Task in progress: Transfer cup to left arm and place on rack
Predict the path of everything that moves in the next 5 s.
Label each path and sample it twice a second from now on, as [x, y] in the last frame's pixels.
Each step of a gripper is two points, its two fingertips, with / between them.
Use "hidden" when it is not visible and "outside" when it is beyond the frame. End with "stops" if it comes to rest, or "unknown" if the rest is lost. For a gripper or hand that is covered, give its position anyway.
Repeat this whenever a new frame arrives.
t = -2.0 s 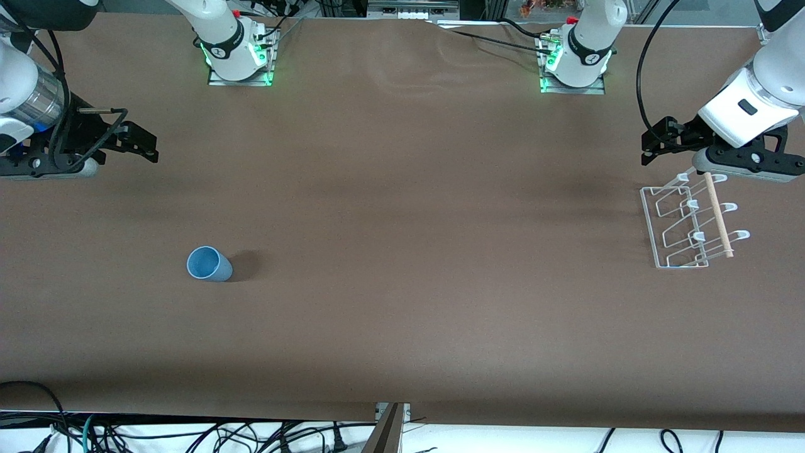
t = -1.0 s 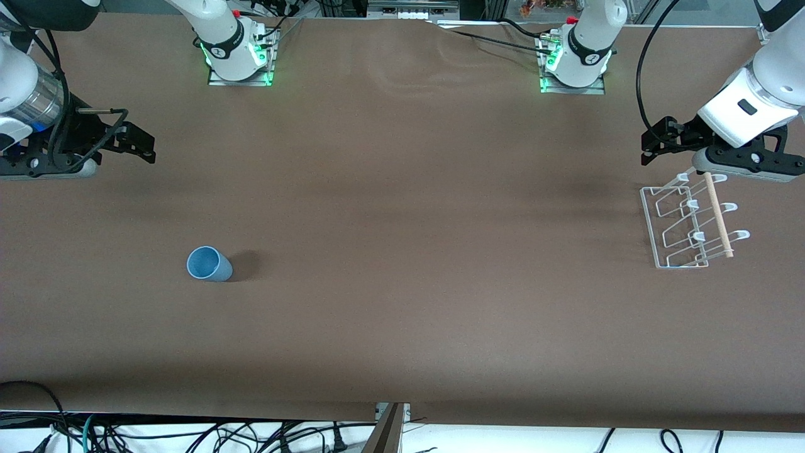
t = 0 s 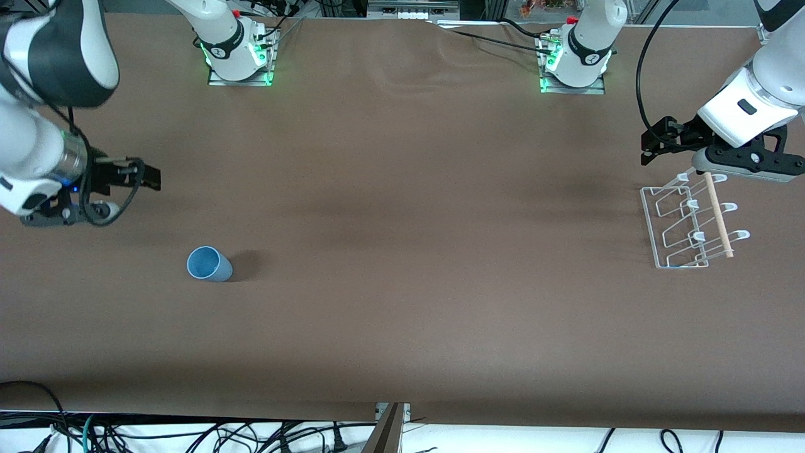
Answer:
blue plastic cup: [209, 264] [209, 264] [209, 264] [209, 264] [209, 261] [213, 260] [261, 256] [351, 241] [487, 184] [506, 179] [507, 179]
robot's left gripper: [644, 160]/[694, 169] [644, 160]/[694, 169] [644, 160]/[694, 169] [644, 160]/[694, 169] [644, 160]/[694, 169] [644, 160]/[694, 169] [644, 160]/[694, 169] [642, 163]/[691, 171] [599, 160]/[641, 179] [584, 146]/[611, 184] [547, 144]/[560, 190]
robot's right gripper: [109, 191]/[156, 187] [135, 243]/[174, 237] [149, 261]/[187, 256] [170, 264]/[205, 260] [195, 261]/[204, 260] [201, 262]/[203, 262] [245, 254]/[247, 255] [350, 233]/[352, 234] [490, 185]/[492, 186] [504, 178]/[506, 179] [504, 178]/[506, 180]

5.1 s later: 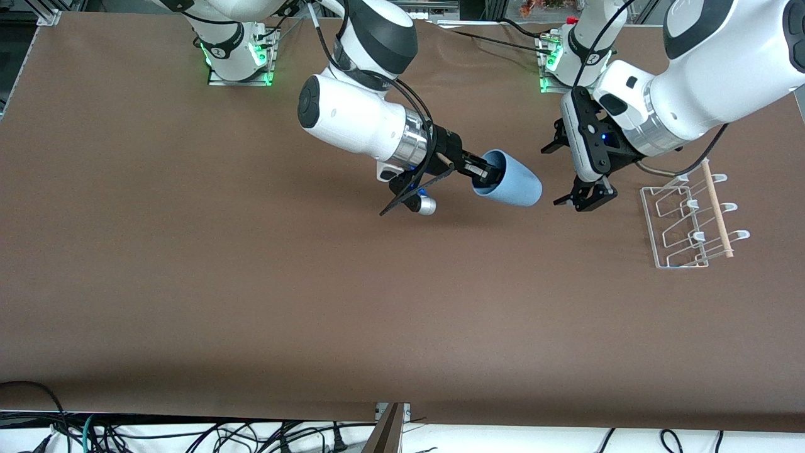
blue plastic cup: [507, 179] [507, 179] [507, 179] [515, 179] [531, 176] [597, 182] [650, 178] [697, 172] [703, 161] stops
robot's left gripper: [546, 153]/[558, 200] [509, 162]/[517, 209] [504, 171]/[510, 208] [506, 173]/[512, 209] [528, 162]/[532, 197] [594, 166]/[597, 197] [665, 174]/[669, 204] [709, 158]/[717, 189] [711, 138]/[724, 164] [712, 139]/[724, 163] [710, 145]/[723, 169]
robot's right gripper: [505, 178]/[506, 179] [506, 178]/[507, 179] [505, 179]/[507, 180] [484, 187]/[497, 196] [340, 205]/[353, 235] [177, 231]/[179, 260] [126, 226]/[142, 253] [133, 179]/[170, 191] [84, 179]/[129, 183] [82, 169]/[130, 170] [103, 163]/[150, 162]

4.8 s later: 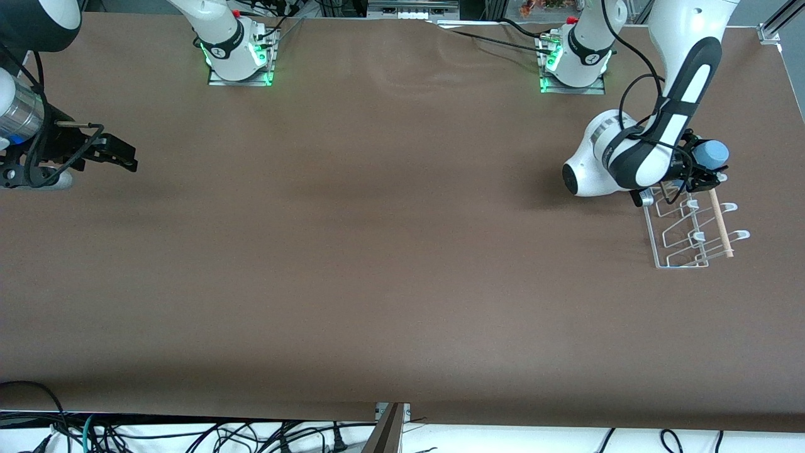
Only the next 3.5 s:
blue plastic cup: [703, 157] [692, 163] [684, 169] [670, 190] stops
robot's left gripper: [715, 143]/[728, 167] [704, 149]/[717, 172] [698, 151]/[710, 174] [692, 151]/[709, 182] [667, 140]/[697, 165] [634, 141]/[677, 157] [616, 160]/[662, 169] [655, 168]/[707, 173]
robot's right gripper: [85, 166]/[133, 167] [113, 161]/[161, 158] [106, 162]/[154, 160] stops

